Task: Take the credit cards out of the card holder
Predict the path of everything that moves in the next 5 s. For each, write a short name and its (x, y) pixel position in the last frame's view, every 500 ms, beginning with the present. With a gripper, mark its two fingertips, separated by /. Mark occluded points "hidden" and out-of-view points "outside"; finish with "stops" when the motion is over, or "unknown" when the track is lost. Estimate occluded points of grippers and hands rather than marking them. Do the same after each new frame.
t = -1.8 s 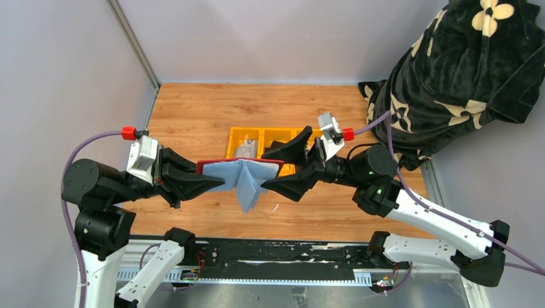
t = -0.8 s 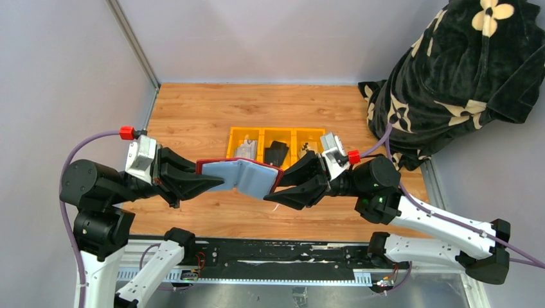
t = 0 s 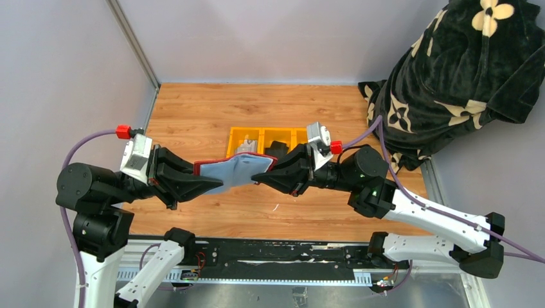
red card holder: (235, 172) (232, 172) (221, 160) (215, 160) (212, 164) (220, 175) (229, 187) (221, 177) (217, 172) (215, 170) (219, 175)
robot's left gripper: (223, 177)/(223, 179) (223, 177)/(223, 181) (208, 142)/(225, 173) (204, 142)/(223, 173) (202, 143)/(219, 168) (208, 149)/(222, 175) (218, 157)/(225, 186) (217, 157)/(228, 183) (206, 150)/(222, 174) (197, 141)/(216, 163) (205, 140)/(220, 165)
robot's right gripper: (252, 176)/(252, 173) (250, 174)/(250, 174) (233, 166)/(233, 166) (222, 166)/(222, 166) (221, 172)/(222, 170) (240, 182)/(241, 177) (252, 187)/(252, 187) (232, 175)/(232, 175) (224, 171)/(224, 170) (229, 172)/(230, 170) (238, 186)/(239, 181)

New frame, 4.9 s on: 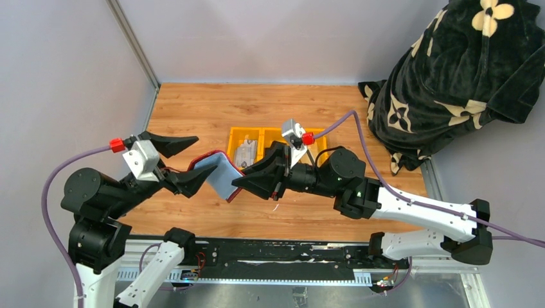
red card holder: (217, 174) (224, 176) (210, 177) (203, 178) (206, 176) (213, 172) (221, 164) (223, 151) (201, 159) hidden (236, 165)
robot's left gripper: (199, 138)/(217, 162) (216, 144)/(226, 169) (216, 141)/(226, 167) (221, 142)/(227, 170) (226, 134)/(230, 160) (227, 135)/(230, 161) (206, 129)/(223, 164) (208, 148)/(225, 180) (206, 151)/(225, 179) (206, 158)/(206, 159) (224, 165)/(224, 165)
robot's right gripper: (232, 181)/(233, 176) (246, 187)/(247, 179) (229, 186)/(231, 178) (215, 181)/(217, 173) (208, 181)/(213, 166) (213, 172)/(210, 164) (219, 155)/(219, 155) (234, 153)/(234, 153) (217, 150)/(217, 149) (219, 162)/(220, 160) (253, 168)/(256, 160)

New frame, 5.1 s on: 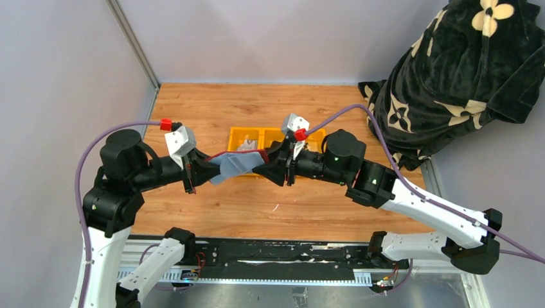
red card holder: (236, 165) (239, 173) (241, 180) (239, 182) (239, 182) (238, 177) (243, 169) (251, 162) (247, 164) (250, 165) (251, 169)
silver-white credit card: (245, 163) (248, 172) (249, 180) (249, 181) hidden hidden (230, 177) (237, 166) (231, 168) (234, 166) (237, 169)
robot's left gripper: (227, 167)/(227, 168) (230, 181)/(231, 181) (230, 184)/(230, 184) (230, 184)/(230, 185) (229, 184)/(229, 185) (230, 184)/(230, 184) (228, 168)/(231, 198) (234, 172)/(235, 192) (232, 171)/(232, 172) (236, 171)/(236, 171) (232, 168)/(235, 187)
robot's right gripper: (252, 168)/(256, 160) (255, 175)/(256, 170) (256, 179)/(256, 175) (266, 186)/(265, 180) (257, 188)/(257, 180) (255, 188)/(254, 168) (256, 168)/(256, 168) (262, 169)/(262, 169) (258, 171)/(258, 167) (258, 175)/(259, 155) (253, 174)/(253, 173)

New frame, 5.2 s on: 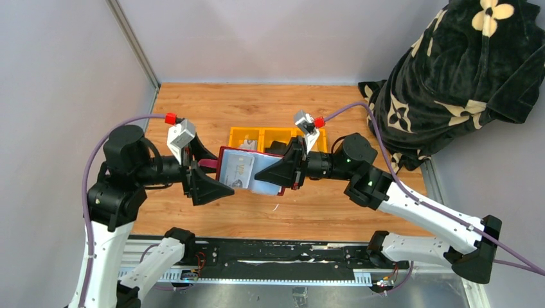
red card holder: (251, 171) (252, 165) (249, 165) (251, 164) (247, 155) (248, 155) (247, 159) (251, 166) (250, 165) (249, 164) (244, 156)
silver-white credit card: (238, 170) (242, 162) (239, 162) (239, 162) (238, 154) (242, 155) (243, 159) (248, 167) (250, 168) (253, 168) (264, 163)
robot's left gripper: (231, 169)/(234, 191) (231, 168)/(232, 178) (231, 159)/(233, 169) (231, 160)/(231, 161) (230, 152)/(231, 152) (236, 154)/(236, 154) (237, 159)/(237, 159) (237, 159)/(237, 163) (236, 160)/(236, 160) (235, 158)/(235, 158) (229, 153)/(230, 154)
robot's right gripper: (255, 174)/(255, 173) (255, 166)/(255, 166) (250, 169)/(250, 169) (259, 172)/(258, 162) (276, 154)/(278, 142) (250, 169)/(252, 161) (248, 165)/(248, 162) (251, 169)/(251, 169) (254, 171)/(254, 169) (256, 169)/(256, 169) (268, 165)/(268, 165)

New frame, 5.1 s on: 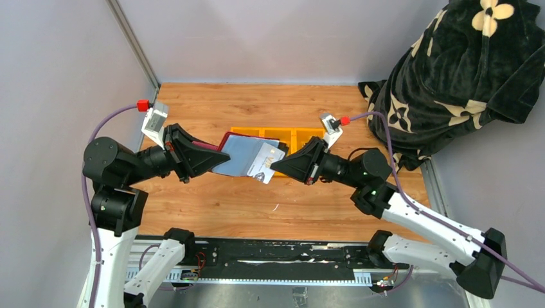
red card holder: (244, 155) (243, 165) (242, 176) (241, 185) (237, 185) (233, 186) stops
silver-white credit card: (266, 163) (258, 160) (251, 158) (244, 156) stops
robot's left gripper: (229, 153)/(229, 153) (229, 158)/(230, 158) (230, 175)/(230, 176) (229, 182)/(229, 183) (237, 190)/(237, 191) (242, 186)/(242, 187) (231, 174)/(232, 177) (235, 193)/(237, 204) (203, 145)/(221, 160) (193, 161)/(214, 167) (192, 147)/(214, 151)
robot's right gripper: (271, 164)/(271, 164) (290, 141)/(290, 141) (251, 143)/(251, 143) (244, 149)/(251, 148) (261, 132)/(271, 127) (291, 144)/(303, 142) (300, 141)/(313, 140) (309, 143)/(322, 143) (342, 149)/(365, 150) (370, 159)/(393, 166) (378, 161)/(400, 170)

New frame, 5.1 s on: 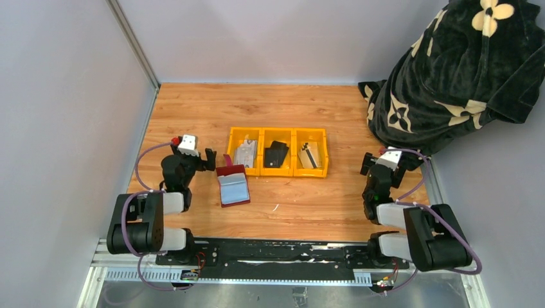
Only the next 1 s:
robot's right gripper: (374, 160)/(396, 167) (366, 151)/(390, 154) (364, 153)/(387, 156)

